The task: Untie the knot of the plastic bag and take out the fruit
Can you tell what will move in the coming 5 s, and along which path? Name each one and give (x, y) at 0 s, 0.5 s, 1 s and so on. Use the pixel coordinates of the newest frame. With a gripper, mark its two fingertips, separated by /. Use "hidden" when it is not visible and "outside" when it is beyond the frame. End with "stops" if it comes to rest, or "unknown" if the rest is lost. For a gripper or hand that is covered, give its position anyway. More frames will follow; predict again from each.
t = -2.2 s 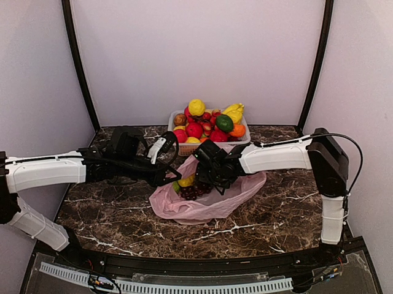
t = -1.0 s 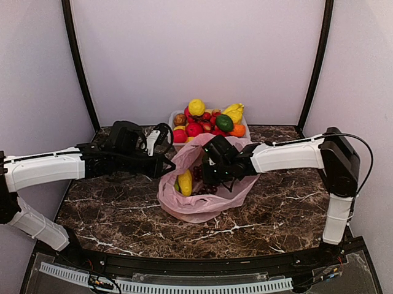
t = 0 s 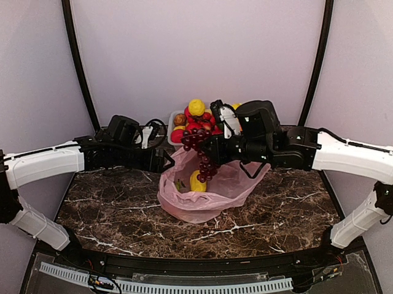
bunch of dark red grapes: (200, 151) (198, 109) (198, 100) (198, 103) (194, 126) (195, 127) (195, 127) (195, 127) (195, 127) (195, 126) (197, 124)
robot's left gripper: (156, 160)/(173, 162) (131, 139)/(150, 139) (115, 138)/(132, 136) (100, 133)/(119, 133) (98, 135)/(117, 136) (106, 138)/(123, 139) (146, 148)/(160, 148) (164, 159)/(176, 156) (166, 163)/(175, 160) (161, 153)/(172, 150) (176, 166)/(178, 166)
robot's right gripper: (200, 145)/(204, 145) (200, 100)/(205, 100) (196, 93)/(202, 92) (197, 91)/(203, 89) (193, 99)/(200, 97) (187, 116)/(203, 111) (187, 123)/(205, 118) (190, 131)/(205, 126) (193, 125)/(198, 124) (195, 123)/(195, 123) (195, 110)/(195, 110)

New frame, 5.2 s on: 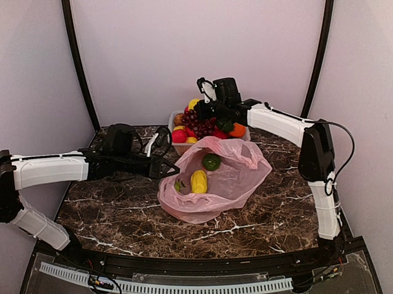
pink plastic bag: (212, 179) (214, 183) (214, 183) (214, 183) (213, 182) (211, 182) (209, 181) (208, 182) (207, 185) stops
bunch of dark red grapes: (198, 124) (196, 119) (190, 124) stops
robot's left gripper: (179, 171)/(179, 171) (178, 181)/(178, 182) (177, 182)/(177, 182) (176, 183)/(176, 183) (175, 179)/(175, 179) (175, 173)/(175, 173) (174, 171)/(174, 172) (173, 174)/(173, 174) (173, 176)/(174, 176) (172, 179)/(173, 179) (173, 180)/(173, 181)
robot's right gripper: (195, 109)/(195, 109) (192, 99)/(192, 99) (186, 108)/(186, 108) (182, 111)/(190, 108) (178, 109)/(194, 103) (202, 102)/(217, 98) (198, 159)/(209, 153) (194, 188)/(205, 184) (191, 211)/(204, 206) (191, 181)/(206, 178) (193, 185)/(209, 183)

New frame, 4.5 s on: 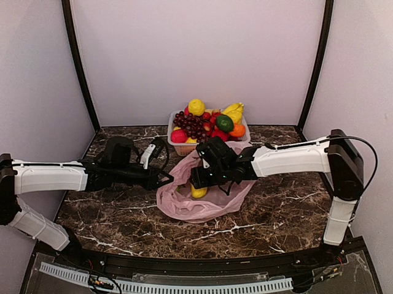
oblong yellow fruit: (199, 185) (198, 183) (197, 179) (197, 177) (199, 177) (204, 162) (213, 132) (219, 114) (217, 109) (213, 112) (210, 115)
robot's left gripper: (172, 179)/(173, 179) (173, 181)/(173, 181) (171, 179)/(172, 179) (170, 170)/(171, 170) (170, 170)/(171, 170) (169, 172)/(170, 172) (166, 177)/(173, 180) (133, 146)/(148, 146) (94, 145)/(110, 140) (87, 147)/(105, 143) (88, 148)/(106, 144)
robot's right gripper: (191, 180)/(206, 178) (193, 185)/(209, 183) (192, 182)/(205, 181) (195, 183)/(208, 180) (194, 188)/(207, 184) (197, 173)/(210, 170) (209, 141)/(224, 139) (213, 119)/(227, 118) (212, 110)/(224, 109) (208, 118)/(219, 116) (205, 120)/(216, 118)

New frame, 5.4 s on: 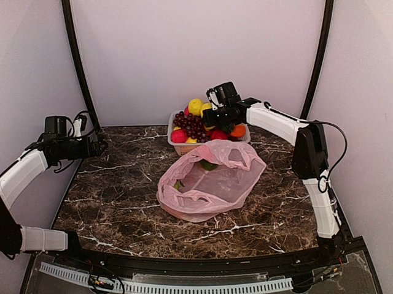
pink plastic bag: (211, 180) (211, 180) (211, 180) (211, 180) (211, 180) (209, 180) (208, 181) (207, 181) (207, 181) (208, 182) (205, 187)
oblong yellow fruit: (208, 116) (210, 122) (210, 127) stops
robot's left gripper: (90, 148)/(107, 145) (91, 149)/(108, 145) (94, 148)/(110, 145) (97, 149)/(113, 146) (126, 164)/(140, 162) (145, 181)/(157, 177) (164, 193)/(172, 191) (170, 185)/(172, 184) (159, 179)/(168, 178) (160, 189)/(171, 186) (163, 197)/(176, 193)
robot's right gripper: (204, 120)/(216, 118) (203, 119)/(217, 117) (198, 116)/(213, 114) (198, 108)/(214, 105) (203, 130)/(220, 124) (196, 178)/(212, 171) (184, 207)/(190, 204) (161, 215)/(165, 212) (171, 191)/(187, 181) (195, 192)/(208, 187) (174, 211)/(187, 204)

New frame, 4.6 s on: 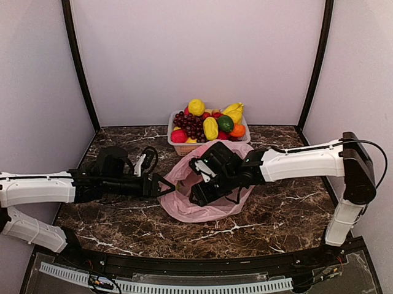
pink plastic bag: (208, 182) (204, 189) (201, 198) (196, 198) (192, 198) (194, 198) (196, 198) (199, 200) (203, 205) (205, 207) (206, 206)
red-orange mango: hidden hidden hidden hidden (171, 209) (172, 207) (174, 206) (182, 204) (193, 202) (196, 201) (194, 206)
light green pear: (177, 186) (175, 190) hidden hidden hidden hidden hidden hidden (202, 190) (202, 191) hidden
robot's left gripper: (163, 191)/(174, 188) (166, 199)/(174, 196) (161, 208)/(161, 208) (155, 216)/(156, 216) (158, 217)/(158, 217) (163, 215)/(163, 215) (161, 214)/(162, 214) (160, 210)/(161, 210) stops
robot's right gripper: (190, 201)/(203, 195) (172, 213)/(185, 206) (184, 200)/(198, 195) (174, 201)/(187, 197) (169, 204)/(181, 199) (165, 210)/(179, 203) (172, 213)/(184, 206) (180, 211)/(189, 205) (194, 211)/(203, 206) (192, 211)/(201, 205) (188, 213)/(204, 203)

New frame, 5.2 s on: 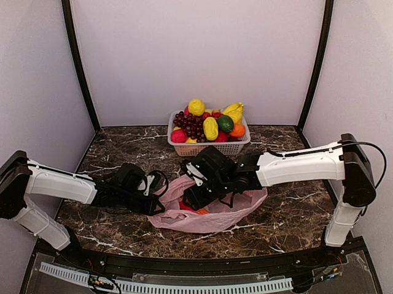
pink plastic bag: (207, 205) (208, 204) (208, 203) (206, 197) (203, 202) (201, 200) (191, 202) (188, 202) stops
red-orange mango: (193, 209) (195, 208) (194, 200) (195, 187) (212, 196) (215, 194) (202, 192) (197, 190) stops
light green pear: hidden (188, 195) hidden hidden (188, 186) (190, 184) hidden hidden hidden hidden hidden
robot's left gripper: (163, 209)/(164, 209) (164, 209)/(164, 209) (164, 209)/(165, 209) (164, 209)/(164, 209) (152, 208)/(153, 208) (141, 199)/(153, 200) (154, 167)/(166, 167) (176, 178)/(183, 175) (181, 181)/(187, 178) (184, 182)/(189, 179) (185, 182)/(189, 180)
robot's right gripper: (184, 203)/(197, 195) (187, 213)/(197, 207) (184, 199)/(192, 194) (185, 183)/(192, 179) (203, 193)/(210, 190) (206, 191)/(213, 189) (193, 189)/(199, 188) (188, 187)/(194, 185) (187, 188)/(192, 186) (186, 189)/(192, 187) (183, 189)/(196, 184)

